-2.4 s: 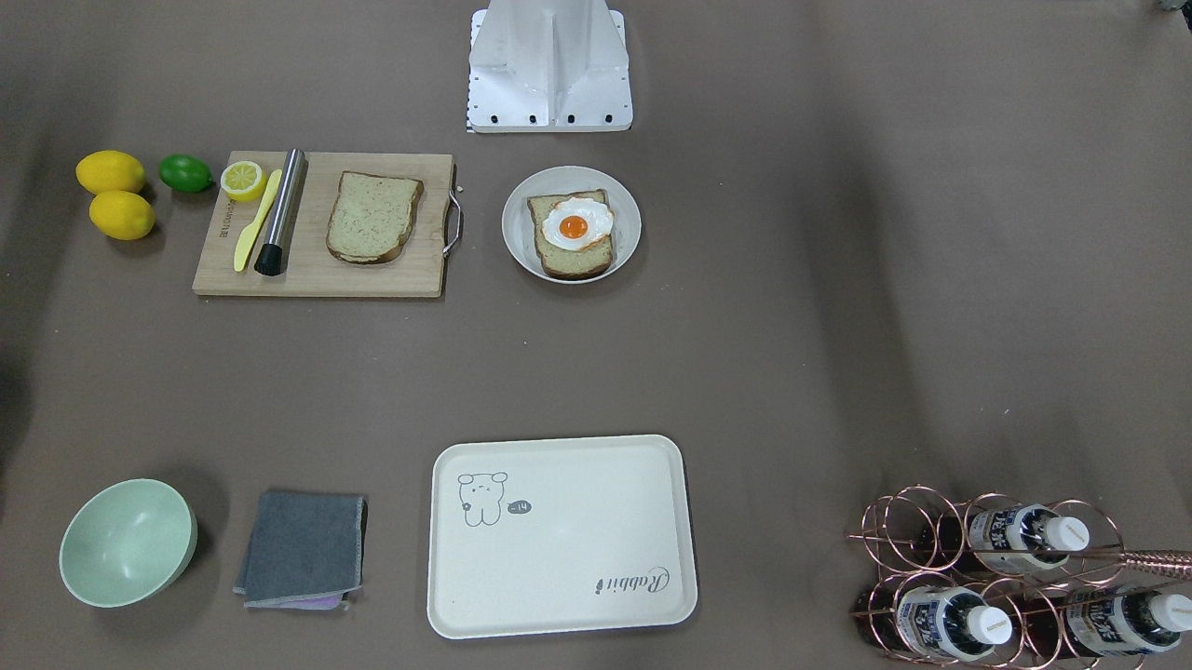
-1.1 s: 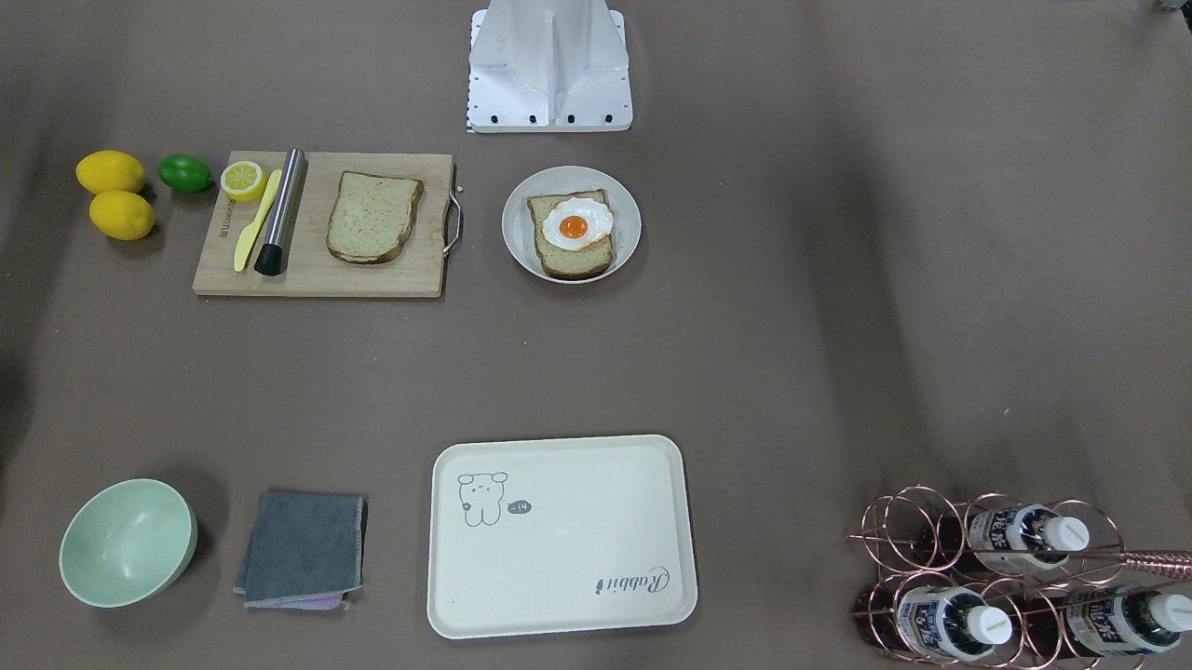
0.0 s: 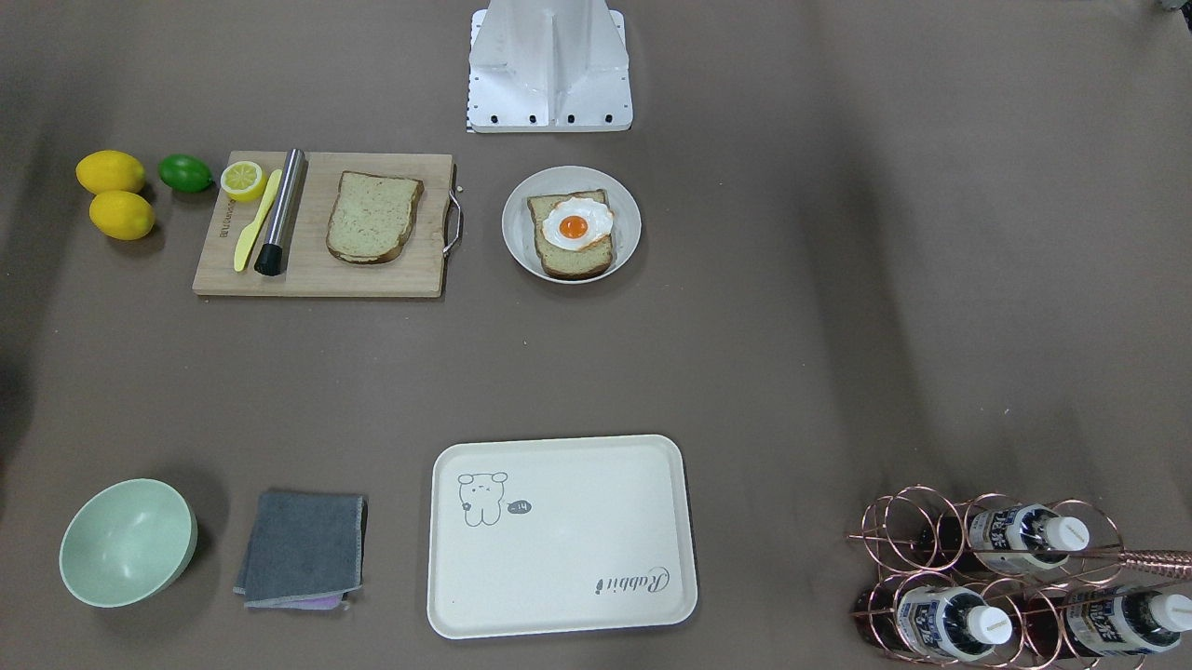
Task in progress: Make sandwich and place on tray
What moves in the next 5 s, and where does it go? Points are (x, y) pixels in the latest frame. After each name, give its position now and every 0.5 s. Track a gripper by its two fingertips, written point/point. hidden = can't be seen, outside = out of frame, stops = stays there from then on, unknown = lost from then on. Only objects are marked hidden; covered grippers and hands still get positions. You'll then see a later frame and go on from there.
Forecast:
robot's left gripper: outside outside outside outside outside outside outside/(1158, 274) (1190, 296)/(1124, 278) (1060, 299)/(996, 283) (986, 302)/(925, 288) (959, 303)/(900, 292)
robot's right gripper: outside outside outside outside outside outside outside outside (50, 258)/outside (183, 271)/(115, 291) (265, 247)/(203, 266)

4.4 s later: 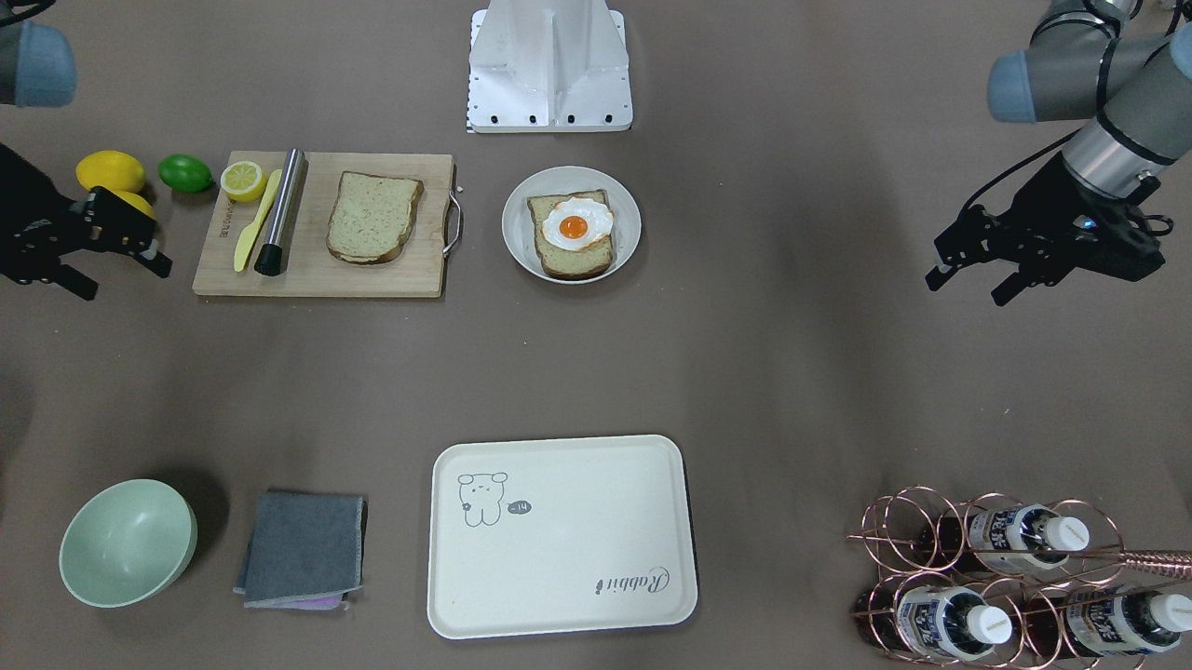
robot's left gripper: (991, 301)/(930, 287) (962, 303)/(902, 292) (947, 303)/(888, 292) (944, 305)/(886, 294) (942, 309)/(884, 297) stops
robot's right gripper: (167, 271)/(98, 292) (258, 251)/(196, 270) (323, 226)/(262, 243) (344, 219)/(292, 232) (356, 211)/(304, 224) (364, 203)/(313, 216) (370, 200)/(321, 212) (359, 205)/(327, 213) (351, 207)/(341, 210) (347, 207)/(346, 207) (351, 202)/(350, 202)

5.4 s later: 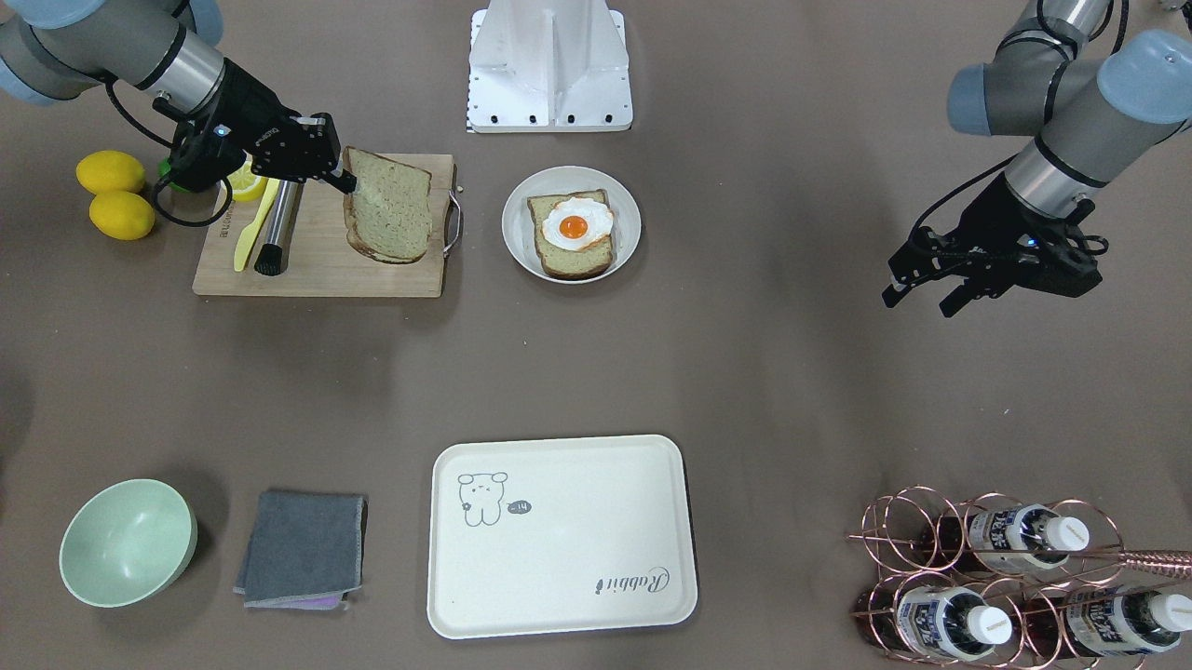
plain bread slice: (387, 205) (445, 197) (502, 189) (559, 181) (570, 201) (577, 221) stops
robot's right gripper: (354, 188)/(354, 189) (409, 185)/(408, 186) (496, 160)/(496, 161) (529, 164)/(528, 165) (541, 194)/(540, 195) (547, 206)/(546, 207) (544, 204)/(543, 205) (543, 200)/(542, 201) (550, 189)/(533, 202) (547, 174)/(511, 202) (497, 208)/(451, 232)

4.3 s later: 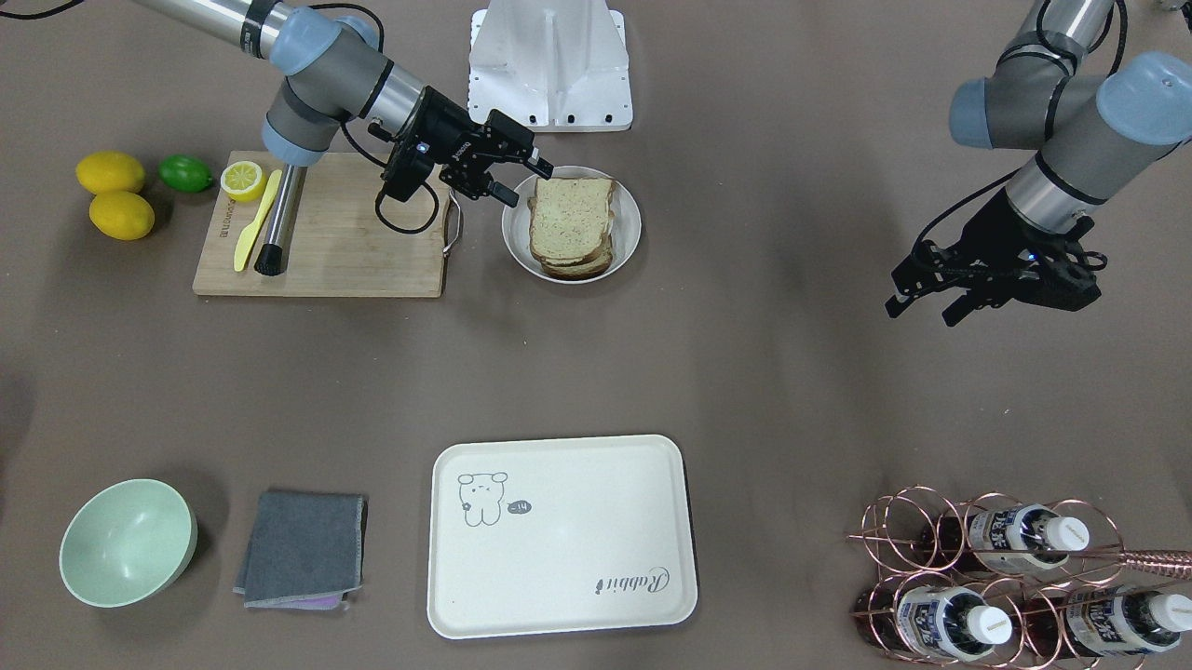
plain bread slice: (570, 220) (570, 220) (570, 220) (570, 220) (570, 220) (570, 220) (569, 220) (568, 221) (567, 223) (566, 239) (566, 274)
round white plate: (572, 225) (572, 225) (572, 225) (572, 225) (572, 225) (572, 225) (571, 226) (570, 228) (569, 230) (566, 239) (560, 258)
bread slice with egg topping: (572, 234) (572, 234) (572, 234) (572, 234) (572, 234) (572, 234) (571, 235) (570, 237) (569, 239) (565, 248) (558, 266)
robot's left gripper: (943, 322)/(890, 313) (939, 320)/(883, 311) (895, 309)/(842, 301) (813, 284)/(763, 277) (720, 251)/(673, 242) (661, 231)/(625, 222) (645, 230)/(622, 225) (637, 230)/(616, 226) (640, 235)/(624, 232) stops
robot's right gripper: (551, 180)/(522, 203) (528, 185)/(486, 211) (451, 230)/(402, 253) (355, 247)/(305, 268) (310, 250)/(260, 269) (296, 253)/(246, 270) stops

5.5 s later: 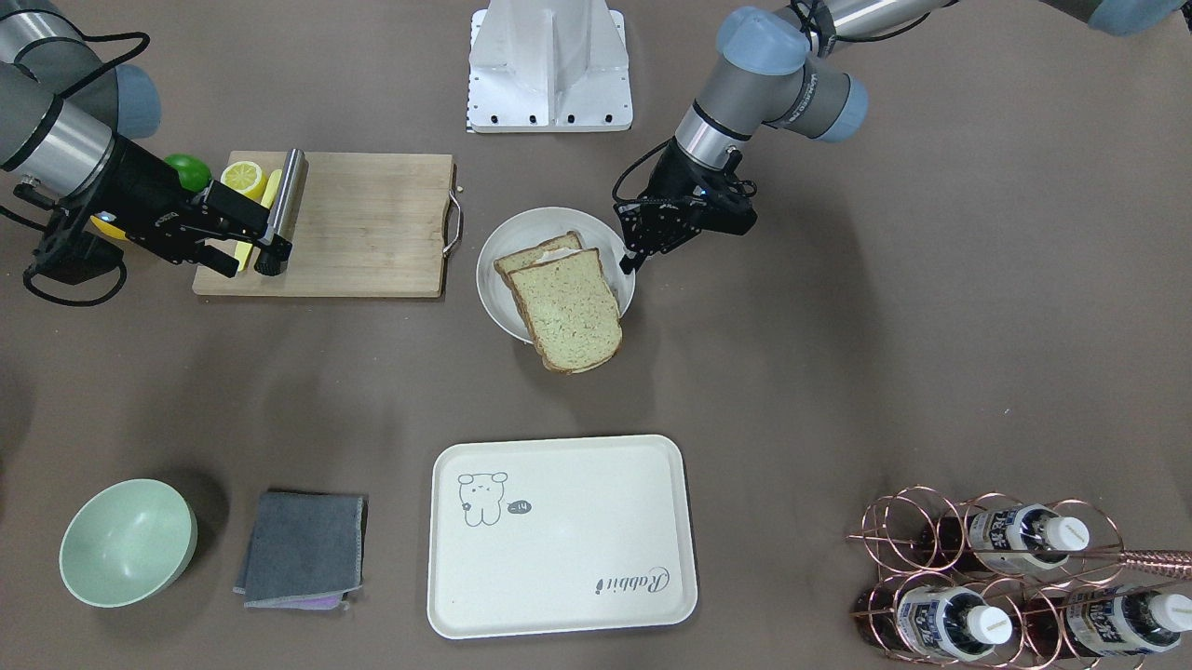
plain bread slice: (566, 311) (572, 407) (578, 488) (585, 530) (592, 553) stops
round white plate: (555, 277) (556, 371) (560, 451) (565, 493) (570, 515) stops
bread slice with egg topping: (551, 285) (554, 377) (557, 455) (561, 494) (566, 515) stops
fried egg: (561, 275) (563, 368) (567, 445) (573, 483) (577, 504) stops
robot's left gripper: (627, 272)/(625, 271) (629, 345)/(627, 345) (638, 428)/(636, 428) (643, 464)/(641, 464) (642, 478)/(640, 479) (648, 482)/(635, 486) (670, 475)/(619, 491) (681, 474)/(627, 489) (749, 425)/(689, 440) (881, 372)/(811, 379) (1106, 323)/(1029, 319)
robot's right gripper: (288, 255)/(238, 271) (287, 254)/(238, 270) (287, 253)/(238, 269) (287, 257)/(238, 272) (287, 258)/(238, 273) (287, 259)/(238, 274) (288, 259)/(239, 274) (289, 257)/(240, 273) (248, 271)/(198, 286) (187, 296)/(130, 310) (43, 305)/outside

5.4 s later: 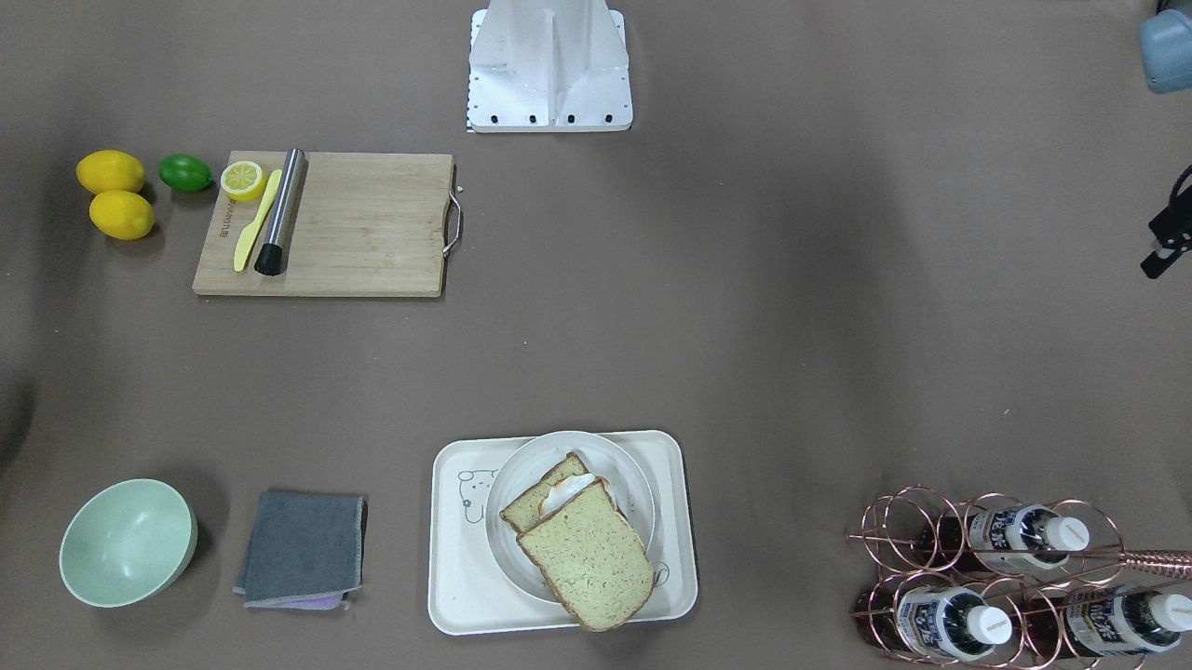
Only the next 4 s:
robot's left gripper: outside/(1146, 276) outside outside outside outside outside outside outside outside

